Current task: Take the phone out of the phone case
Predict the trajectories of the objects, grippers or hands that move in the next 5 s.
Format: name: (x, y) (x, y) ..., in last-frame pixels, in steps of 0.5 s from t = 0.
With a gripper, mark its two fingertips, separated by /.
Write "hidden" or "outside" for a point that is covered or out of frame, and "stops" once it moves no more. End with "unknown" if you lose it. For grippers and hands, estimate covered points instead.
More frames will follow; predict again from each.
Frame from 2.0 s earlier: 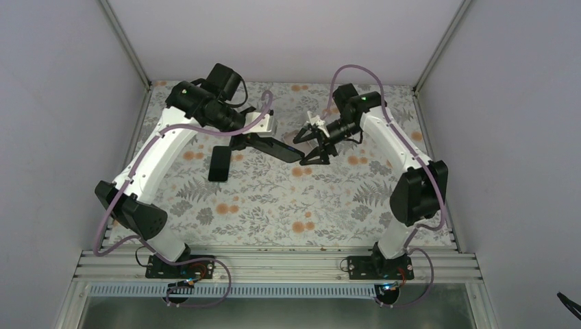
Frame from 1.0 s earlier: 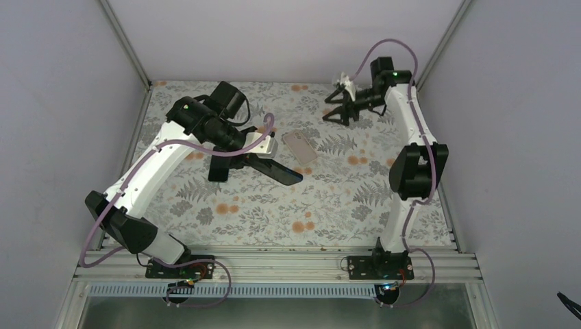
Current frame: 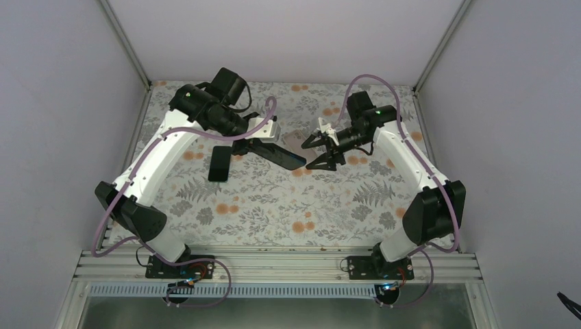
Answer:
dark phone with blue edge: (278, 154) (277, 152) (275, 148) (273, 140) (272, 134) (288, 107) (290, 63) (289, 40) (290, 37) (292, 34) (295, 28)
black phone case: (278, 154) (277, 152) (275, 148) (273, 140) (272, 134) (288, 107) (290, 63) (289, 40) (290, 37) (292, 34) (295, 28)
robot's left gripper: (274, 149)/(273, 152) (274, 149)/(273, 151) (272, 143)/(272, 146) (273, 136)/(273, 139) (271, 129)/(272, 131) (271, 60)/(282, 100) (269, 29)/(294, 65) (283, 39)/(307, 67) (282, 45)/(306, 71) (280, 42)/(304, 68) (278, 39)/(303, 55)
robot's right gripper: (306, 167)/(303, 148) (306, 164)/(303, 146) (304, 151)/(303, 135) (288, 143)/(287, 122) (277, 135)/(274, 121) (286, 121)/(285, 120) (303, 60)/(304, 59) (296, 54)/(297, 54) (296, 50)/(297, 49) (296, 47)/(297, 47) (299, 38)/(300, 38)

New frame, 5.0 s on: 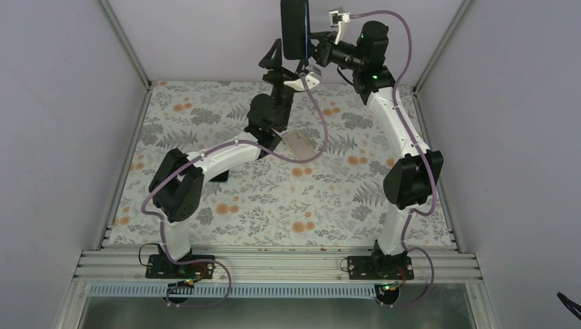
dark phone with blue edge: (295, 27) (290, 29) (297, 30) (303, 22) (301, 23) (273, 23) (239, 46) (232, 101) (228, 158) (255, 164) (271, 167)
black phone case: (295, 27) (291, 29) (298, 30) (304, 22) (302, 23) (308, 44) (322, 75) (350, 91) (372, 107) (375, 129) (375, 144)
robot's left gripper: (278, 39)/(303, 55) (280, 43)/(299, 51) (289, 45)/(302, 51) (301, 42)/(306, 43) (303, 41)/(305, 42) (286, 43)/(288, 45) (237, 27)/(239, 27) (247, 85)/(248, 86) (259, 147)/(260, 148) (282, 154)/(282, 155) (296, 160)/(299, 184)
robot's right gripper: (299, 38)/(300, 38) (294, 41)/(295, 40) (299, 45)/(299, 44) (303, 38)/(303, 37) (304, 37)/(304, 36) (306, 49)/(307, 48) (320, 85)/(321, 84) (354, 99)/(355, 99) (376, 116)/(377, 116) (382, 136)/(383, 136) (380, 152)/(391, 152)

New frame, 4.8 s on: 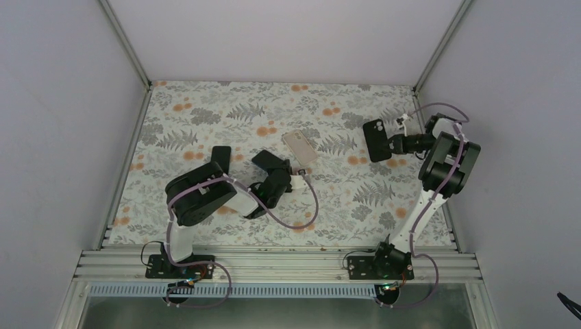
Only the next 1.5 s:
robot's left gripper: (289, 161)/(290, 167) (311, 181)/(304, 208) (244, 68)/(260, 96) (156, 97)/(184, 107)
robot's right gripper: (381, 147)/(383, 147) (393, 144)/(414, 138) (398, 121)/(429, 107) (396, 132)/(426, 128)

